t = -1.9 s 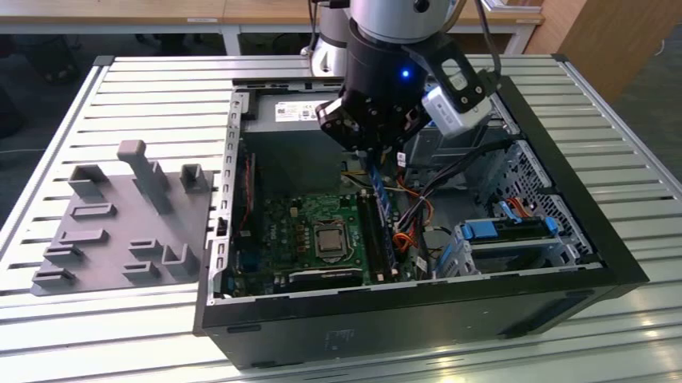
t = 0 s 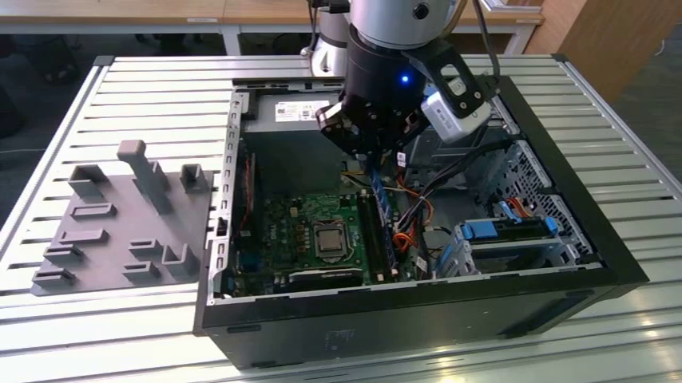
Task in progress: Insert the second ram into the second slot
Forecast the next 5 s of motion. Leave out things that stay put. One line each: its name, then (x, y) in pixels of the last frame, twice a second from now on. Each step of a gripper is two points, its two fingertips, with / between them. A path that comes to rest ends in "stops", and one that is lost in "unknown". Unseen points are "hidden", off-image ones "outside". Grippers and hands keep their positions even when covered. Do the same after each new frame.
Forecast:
blue RAM stick: (378, 188) (378, 190) (378, 191) (378, 193) (378, 194) (378, 195) (378, 197) (379, 198) stops

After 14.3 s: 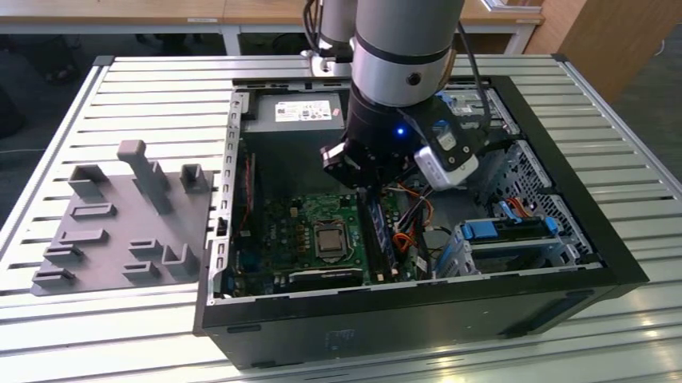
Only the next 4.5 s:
blue RAM stick: (377, 221) (377, 223) (376, 224) (374, 227) (372, 230) (375, 233) stops
gripper: (373, 199)/(370, 199) (373, 200)/(370, 201) (372, 203)/(370, 203) (372, 207)/(369, 207) (371, 211)/(369, 211) (372, 214)/(370, 214) (376, 217)/(373, 218) (375, 220)/(372, 220) stops

